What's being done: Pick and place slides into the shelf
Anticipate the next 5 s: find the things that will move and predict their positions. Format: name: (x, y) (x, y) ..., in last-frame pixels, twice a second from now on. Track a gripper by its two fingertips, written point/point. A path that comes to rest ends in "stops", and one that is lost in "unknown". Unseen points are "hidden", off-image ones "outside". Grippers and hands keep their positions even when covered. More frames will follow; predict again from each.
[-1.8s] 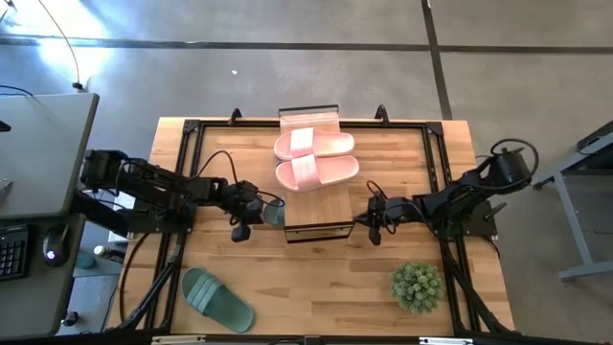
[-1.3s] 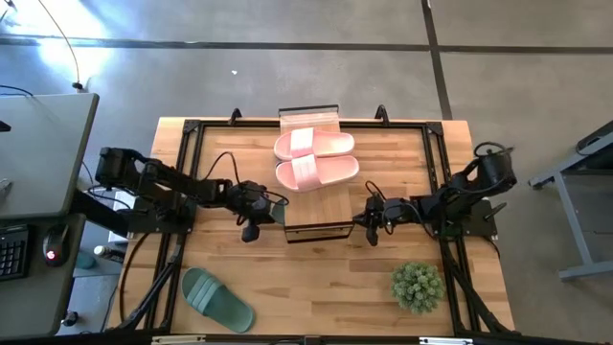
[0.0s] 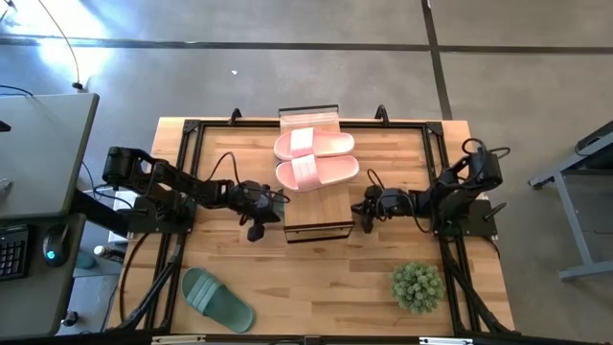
robot's left gripper: (280, 221)/(280, 221) (277, 223)/(277, 223) (274, 219)/(274, 219) (272, 217)/(272, 217) (267, 214)/(267, 214) (271, 207)/(271, 207) (272, 201)/(272, 201) (267, 205)/(267, 205) (276, 217)/(276, 217) (280, 218)/(280, 218) (282, 216)/(282, 216)
robot's right gripper: (348, 209)/(348, 209) (352, 221)/(352, 221) (343, 223)/(343, 223) (343, 211)/(343, 211) (344, 211)/(344, 211) (344, 210)/(344, 210) (344, 206)/(344, 206) stops

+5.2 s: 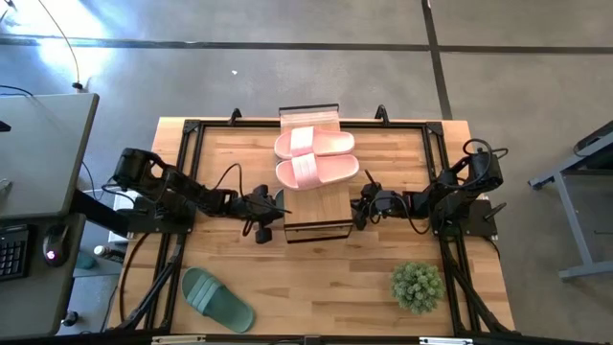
robot's left gripper: (283, 217)/(283, 217) (281, 220)/(281, 220) (275, 221)/(275, 221) (240, 228)/(240, 228) (208, 248)/(208, 248) (197, 276)/(197, 276) (194, 282)/(194, 282) (195, 280)/(196, 284) (194, 280)/(197, 288) stops
robot's right gripper: (346, 202)/(346, 202) (349, 205)/(349, 205) (357, 202)/(357, 202) (358, 204)/(358, 204) (358, 211)/(358, 211) stops

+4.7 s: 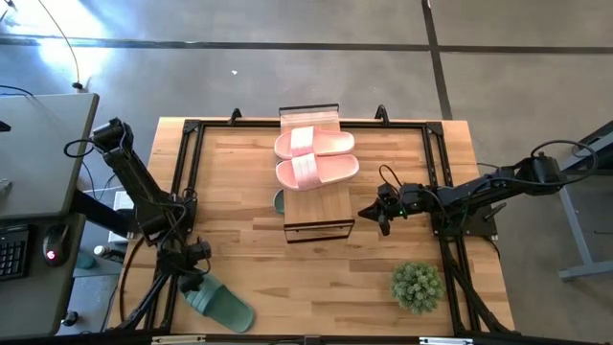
green slide: (216, 300) (219, 302) (222, 304) (226, 309) (242, 299) (256, 272) (246, 246) (242, 230) (245, 229) (248, 231) (250, 233)
robot's left gripper: (195, 286)/(197, 292) (196, 286)/(198, 292) (206, 287)/(208, 293) (211, 295)/(211, 297) (224, 290)/(224, 291) (239, 267)/(239, 267) (229, 248)/(229, 248) (225, 226)/(225, 226) (229, 227)/(229, 227) (229, 231)/(230, 232) (224, 228)/(229, 232)

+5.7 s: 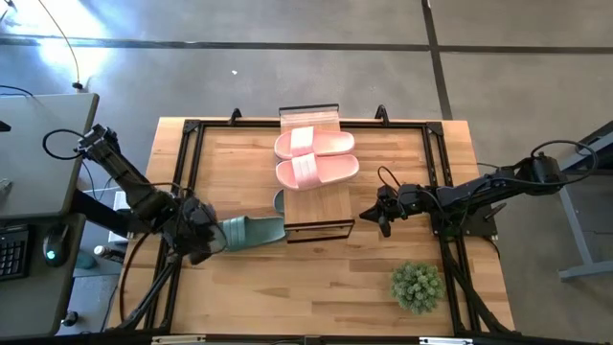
green slide: (312, 199) (312, 199) (312, 199) (312, 199) (312, 199) (319, 198) (326, 197) stops
green slide: (250, 233) (250, 233) (250, 233) (254, 232) (261, 229) (275, 229) (285, 229) (286, 229) (289, 231) stops
robot's left gripper: (215, 235)/(216, 238) (198, 247)/(198, 248) (206, 244)/(206, 244) (210, 242)/(210, 242) (220, 239)/(220, 239) (234, 235)/(234, 235) (246, 229)/(246, 229) (246, 232)/(246, 232) (251, 234)/(251, 234) (251, 234)/(252, 234) (255, 237)/(255, 237)
robot's right gripper: (359, 216)/(359, 216) (360, 216)/(360, 216) (360, 214)/(360, 214) (360, 214)/(360, 214) (362, 207)/(362, 207) (362, 205)/(362, 205) (363, 203)/(363, 203) (371, 216)/(371, 216) (371, 222)/(371, 222) (368, 228)/(368, 228) (364, 230)/(364, 230)

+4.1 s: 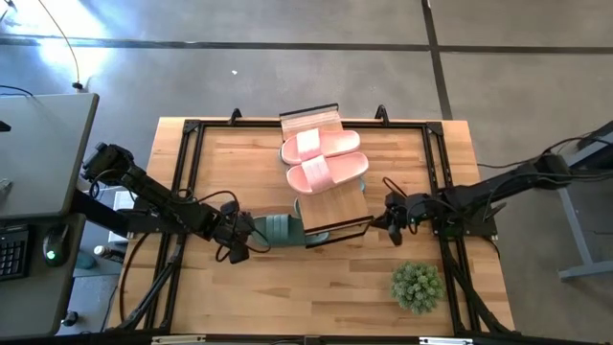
green slide: (290, 231) (292, 231) (293, 232) (297, 232) (298, 233) (298, 232) (298, 231) (298, 231) (298, 231) (300, 233) (303, 236)
robot's left gripper: (251, 234)/(251, 234) (253, 235)/(253, 235) (256, 237)/(256, 237) (259, 237)/(259, 237) (262, 239)/(262, 239) (263, 243)/(264, 243) (244, 232)/(244, 232) (257, 228)/(257, 228) (253, 228)/(253, 228) (261, 231)/(261, 231) (262, 230)/(262, 230)

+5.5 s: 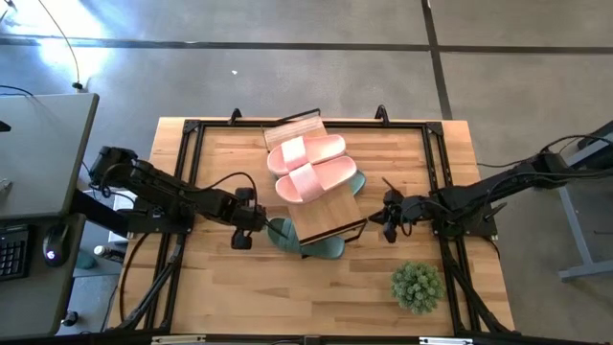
robot's left gripper: (255, 222)/(255, 222) (263, 218)/(263, 218) stops
robot's right gripper: (368, 219)/(368, 219) (374, 207)/(374, 207) (361, 205)/(361, 205) (352, 202)/(352, 202) (346, 195)/(346, 195) (337, 201)/(337, 201) (345, 198)/(345, 198) (349, 193)/(349, 192) (347, 191)/(347, 190) (350, 189)/(351, 187) (357, 171)/(360, 167)

